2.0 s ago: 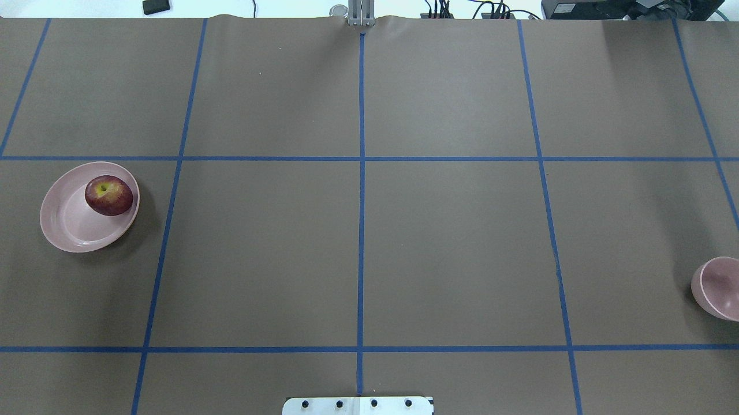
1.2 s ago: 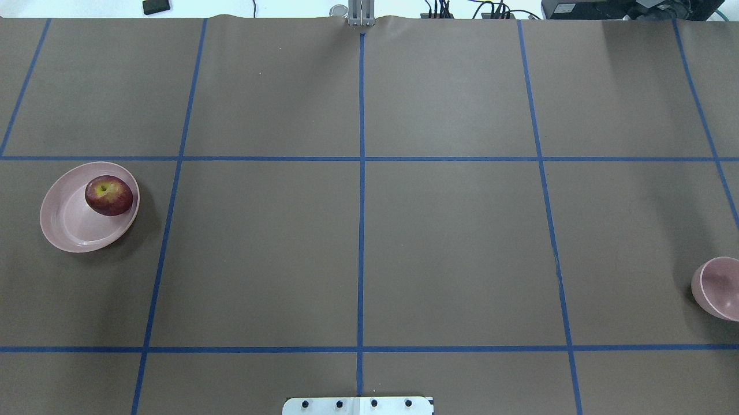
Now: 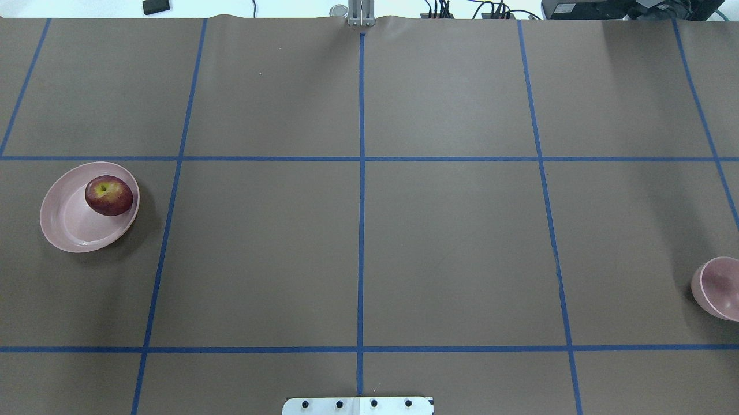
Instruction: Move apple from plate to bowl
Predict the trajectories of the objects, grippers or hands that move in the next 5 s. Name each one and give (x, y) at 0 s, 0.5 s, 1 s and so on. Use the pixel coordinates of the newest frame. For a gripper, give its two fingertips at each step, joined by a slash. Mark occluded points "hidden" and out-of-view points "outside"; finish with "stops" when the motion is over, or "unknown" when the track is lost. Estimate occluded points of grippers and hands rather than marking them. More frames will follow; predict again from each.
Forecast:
small pink bowl: (723, 288) (723, 288) (723, 288) (723, 288) (723, 288) (723, 288) (723, 288) (716, 285) (704, 267) (693, 243) (677, 212)
robot's left gripper: outside outside outside outside outside outside outside outside outside/(41, 165) (63, 180)/(107, 174) (83, 188)/(127, 183)
robot's right gripper: outside outside outside outside outside outside outside (735, 289)/outside (717, 282)/(719, 282) (707, 255)/(708, 255) (691, 224)/(692, 224)

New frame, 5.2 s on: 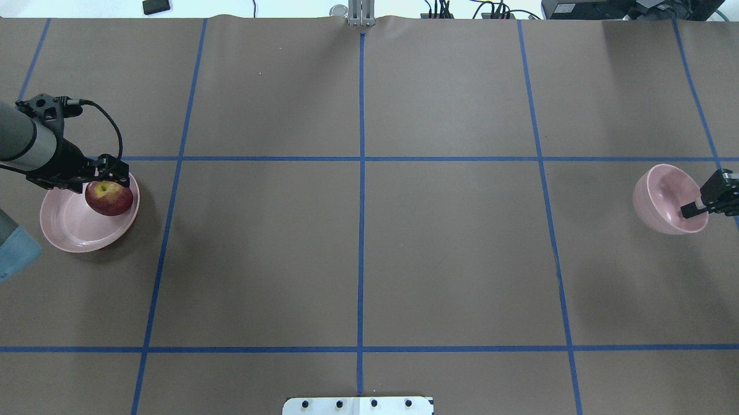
red apple: (109, 195) (109, 195) (109, 195) (102, 197) (90, 195) (94, 184) (124, 167) (154, 149) (167, 143) (181, 141) (230, 135)
small pink bowl: (671, 199) (647, 187) (623, 174) (599, 168) (546, 156) (473, 143) (427, 150) (381, 158) (362, 164) stops
robot's left gripper: (83, 189)/(127, 184) (84, 193)/(128, 189) (87, 199)/(130, 195) (88, 203)/(125, 199) (60, 197)/(101, 194) (69, 186)/(111, 183) (116, 160)/(156, 155) (143, 148)/(183, 142) (148, 148)/(188, 142) (154, 147)/(194, 141) (214, 137)/(252, 128)
robot's right gripper: (685, 216)/(687, 217) (669, 200)/(671, 201) (643, 190)/(645, 191) (616, 187)/(618, 188) (579, 181)/(580, 182) (478, 152)/(480, 153) (419, 142)/(421, 142) (398, 161)/(400, 162) (386, 174)/(388, 174) (377, 173)/(396, 175) (387, 145)/(427, 151)

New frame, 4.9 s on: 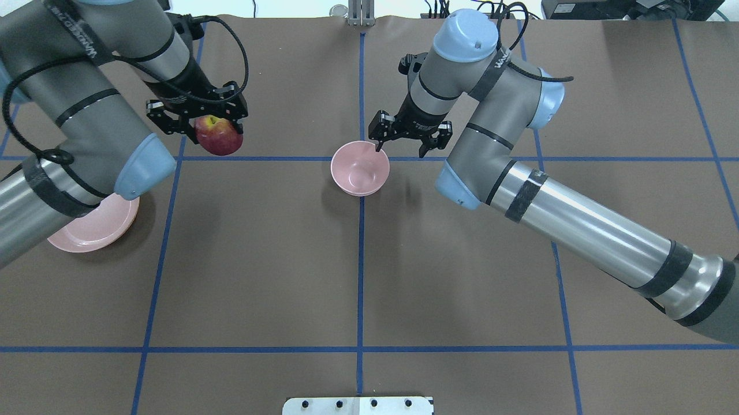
red apple: (218, 134) (282, 139) (341, 145) (357, 153) (363, 162) (368, 174) (362, 168) stops
robot's left gripper: (199, 140)/(238, 131) (284, 132)/(321, 122) (323, 151)/(358, 142) (338, 159)/(373, 150) (345, 165)/(378, 156) (338, 167)/(379, 157) (288, 141)/(332, 133) (144, 103)/(192, 103) outside/(6, 86) outside outside
robot's right gripper: (381, 151)/(419, 157) (436, 131)/(477, 137) (501, 133)/(545, 134) (522, 130)/(567, 132) (531, 132)/(577, 133) (533, 130)/(579, 131) (559, 131)/(606, 133) (607, 128)/(655, 129) (679, 127)/(730, 129) outside outside

